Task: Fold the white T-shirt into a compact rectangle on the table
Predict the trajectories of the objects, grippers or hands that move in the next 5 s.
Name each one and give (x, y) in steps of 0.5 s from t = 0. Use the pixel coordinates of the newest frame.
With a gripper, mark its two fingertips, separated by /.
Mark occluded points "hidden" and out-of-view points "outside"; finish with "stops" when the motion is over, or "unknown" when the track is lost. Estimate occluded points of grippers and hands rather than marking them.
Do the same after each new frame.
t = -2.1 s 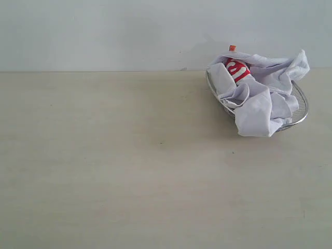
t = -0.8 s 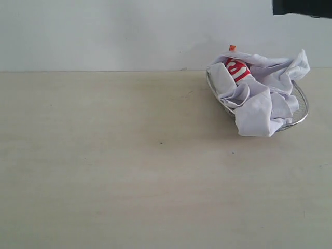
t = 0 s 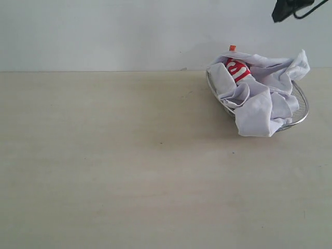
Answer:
white T-shirt with red lettering: (259, 90) (259, 90) (259, 90) (260, 91) (262, 91) (257, 91) (263, 35) (223, 34) (184, 112) (171, 182) (162, 181)
robot's right gripper: (274, 20)/(275, 20) (237, 65)/(272, 66) (227, 85)/(264, 82) (226, 108)/(260, 105) (241, 109)/(251, 107) (237, 104)/(246, 102) (242, 19)/(253, 17) outside (162, 111)/(175, 107) (147, 177)/(159, 172) (133, 179)/(150, 171)

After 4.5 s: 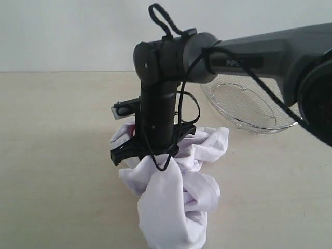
white T-shirt with red lettering: (171, 182) (162, 181) (154, 180) (149, 178) (148, 177) stops
wire mesh basket: (252, 96) (252, 96) (252, 96) (252, 96) (252, 96) (252, 96) (260, 93) (270, 88) (274, 86) stops
robot's left gripper: outside outside outside outside outside (12, 114)/(15, 114) (81, 110)/(83, 110) (92, 119)/(94, 119) (101, 119)/(106, 122) (86, 120)/(107, 133) (92, 126)/(107, 135)
robot's right gripper: (147, 177)/(159, 172) (133, 179)/(150, 171) (106, 126)/(135, 117) (153, 65)/(154, 64) (194, 87)/(194, 87) (193, 105)/(193, 105) (222, 109)/(222, 109) (225, 107)/(225, 107) (180, 95)/(194, 90) (164, 121)/(178, 110) (165, 131)/(179, 119)

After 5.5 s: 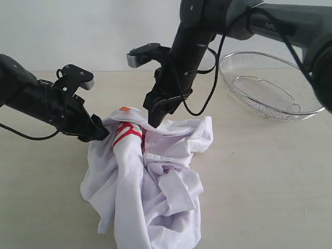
white T-shirt with red lettering: (146, 177) (146, 177) (142, 163) (150, 123) (149, 125) (149, 130) (149, 130) (148, 129) (145, 129) stops
robot's left gripper: (90, 125)/(108, 136) (90, 126)/(108, 135) (98, 99)/(99, 99) (94, 37)/(95, 39) (96, 48)/(97, 49) (103, 52)/(104, 53) (118, 127)/(119, 128) (114, 141)/(115, 142) (102, 137)/(103, 138) stops
robot's right gripper: (151, 124)/(166, 112) (157, 147)/(171, 133) (183, 103)/(183, 102) (202, 55)/(202, 54) (186, 61)/(197, 52) (219, 17)/(221, 15) (215, 122)/(215, 122) (165, 140)/(178, 138) (144, 147)/(171, 143) (125, 158)/(152, 158) (119, 149)/(144, 150)

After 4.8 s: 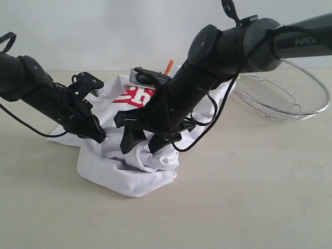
white T-shirt with red lettering: (143, 129) (148, 128) (152, 128) (157, 127) (159, 129) (161, 131) (163, 132) (164, 134) (165, 135) stops
robot's left gripper: (101, 137)/(102, 138) (102, 137)/(103, 137) (102, 136)/(103, 137) (102, 136)/(103, 137) (100, 135)/(101, 136) (96, 130)/(97, 131) (96, 120)/(97, 120) (127, 182)/(128, 183) (148, 182)/(149, 184) (147, 199)/(148, 201) (144, 204)/(145, 206)
robot's right gripper: (121, 149)/(147, 150) (129, 157)/(132, 157) (178, 121)/(178, 121) (260, 98)/(260, 98) (272, 101)/(284, 95) (274, 120)/(294, 110) outside (299, 176)/(304, 175) (273, 165)/(288, 162) (257, 173)/(284, 170) (238, 170)/(264, 170)

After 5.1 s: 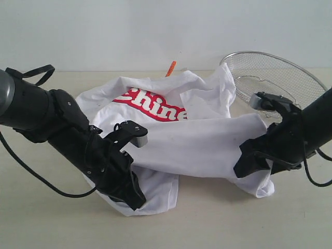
white T-shirt with red lettering: (166, 137) (152, 142) (165, 148) (172, 153) (172, 154) stops
robot's left gripper: (143, 205)/(145, 206) (129, 216)/(130, 217) (101, 209)/(102, 211) (141, 225)/(142, 227) (159, 222)/(160, 224) (158, 235)/(159, 237) (148, 246)/(150, 247) outside (110, 199)/(111, 201) (103, 212)/(130, 229) (105, 234)/outside
robot's right gripper: (234, 172)/(257, 172) (207, 151)/(207, 151) (274, 163)/(274, 163) (267, 165)/(297, 163) (251, 125)/(251, 125) (220, 115)/(221, 115) (218, 128)/(218, 128) stops

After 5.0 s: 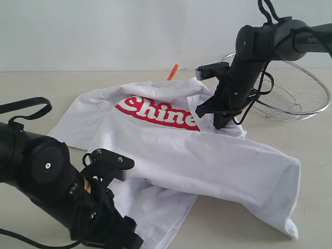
white T-shirt with red lettering: (171, 156) (171, 155) (155, 164) (148, 168) (147, 168) (147, 168) (147, 168) (147, 168) (147, 168) (145, 167) (140, 164)
robot's left gripper: (105, 234)/outside (135, 228)/(138, 230) outside outside outside (91, 143)/(93, 145) (104, 144)/(106, 145) (106, 108)/(107, 109) (111, 103)/(112, 103) (101, 107)/(103, 108) (97, 94)/(98, 95)
robot's right gripper: (217, 127)/(217, 127) (217, 127)/(217, 127) (217, 127)/(217, 127) (215, 128)/(215, 128) (215, 128)/(215, 128) (225, 96)/(226, 96) (245, 112)/(245, 112) (213, 112)/(213, 112) (211, 113)/(211, 113) (212, 119)/(212, 119) (208, 98)/(208, 98)

